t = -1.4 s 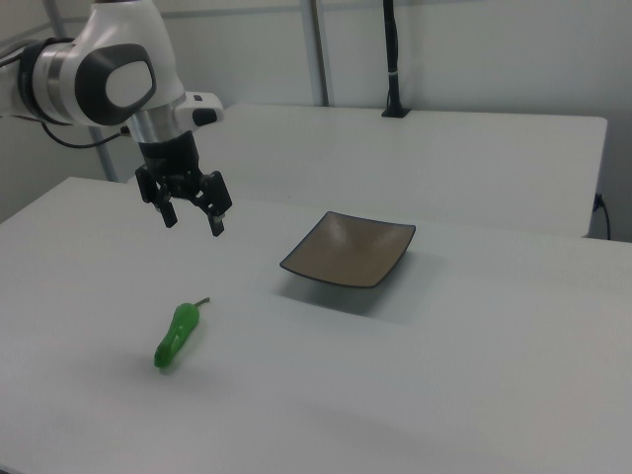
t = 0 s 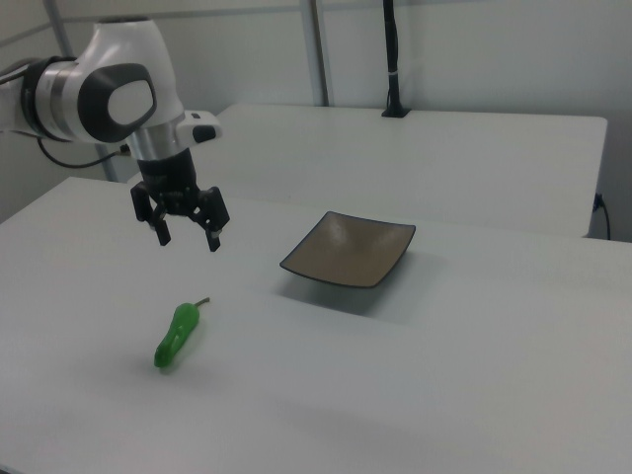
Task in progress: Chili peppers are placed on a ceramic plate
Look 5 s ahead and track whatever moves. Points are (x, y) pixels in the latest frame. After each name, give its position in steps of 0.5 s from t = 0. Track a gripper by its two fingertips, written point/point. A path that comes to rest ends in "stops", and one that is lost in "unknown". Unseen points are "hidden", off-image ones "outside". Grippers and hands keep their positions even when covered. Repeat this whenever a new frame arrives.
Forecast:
green chili pepper: (178, 333) (178, 333) (178, 333) (178, 333) (178, 333) (176, 333) (175, 327) (179, 302) (194, 257) (224, 238) (265, 229)
gripper: (216, 248)/(170, 243) (209, 275)/(164, 271) (202, 304)/(158, 299) (201, 317)/(158, 311) (200, 326)/(158, 321) (197, 331)/(163, 327) (189, 332)/(172, 330) (195, 299)/(178, 297) (207, 252)/(190, 251) (236, 235)/(219, 239) (279, 220)/(263, 227)

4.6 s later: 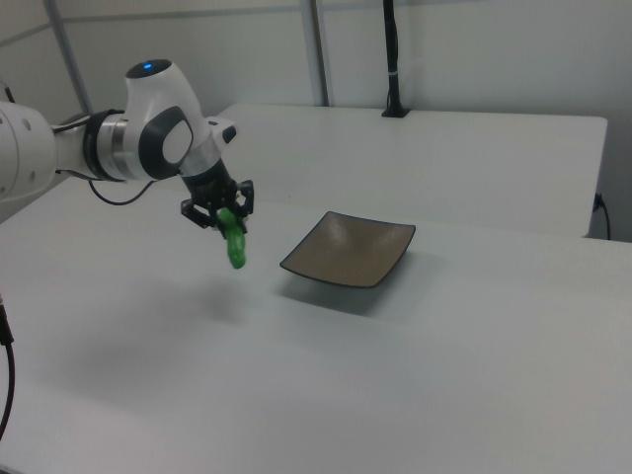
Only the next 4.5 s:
green chili pepper: (231, 234) (276, 227) (307, 229) (328, 237) (349, 246) (357, 249) stops
gripper: (246, 230)/(229, 236) (289, 218)/(274, 226) (318, 211)/(304, 220) (333, 200)/(304, 220) (334, 194)/(300, 218) (329, 185)/(294, 207) (290, 198)/(249, 213) (241, 226)/(197, 228) (232, 230)/(191, 226) (226, 237)/(185, 229)

